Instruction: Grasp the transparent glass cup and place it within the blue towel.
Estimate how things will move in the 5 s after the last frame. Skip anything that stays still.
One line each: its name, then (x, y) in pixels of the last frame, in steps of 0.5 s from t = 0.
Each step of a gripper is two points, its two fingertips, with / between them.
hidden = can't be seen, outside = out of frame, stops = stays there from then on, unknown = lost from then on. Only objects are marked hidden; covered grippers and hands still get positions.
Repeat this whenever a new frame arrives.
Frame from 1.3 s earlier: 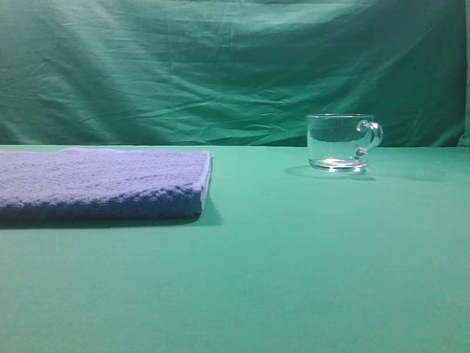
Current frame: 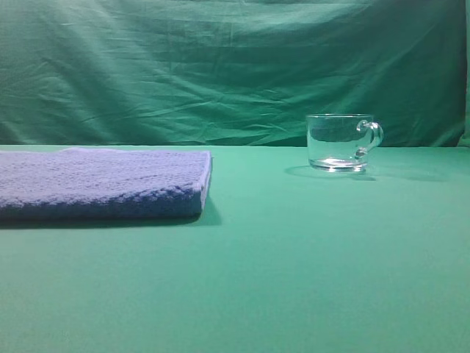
transparent glass cup: (342, 143) (342, 143) (342, 143) (342, 143) (342, 143) (342, 143) (342, 143) (332, 137) (287, 110) (241, 82) (128, 80)
black robot gripper: outside outside outside outside outside (403, 81)/(449, 78) (350, 122)/(405, 117) (331, 145)/(377, 139) (296, 115)/(328, 110) (260, 84)/(279, 82) (153, 83)/(168, 82)

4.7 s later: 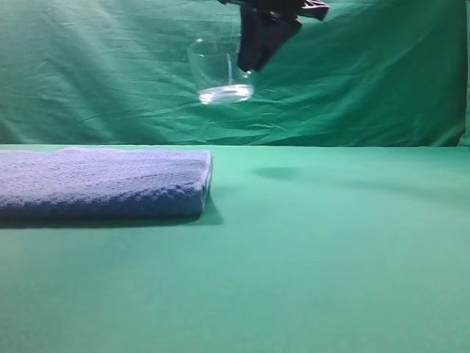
transparent glass cup: (221, 70) (54, 88) (7, 141) (9, 145) stops
black robot gripper: (245, 71)/(258, 70) (81, 93)/(98, 92) (4, 150)/(22, 146) (1, 134)/(76, 125) outside outside outside outside outside outside outside

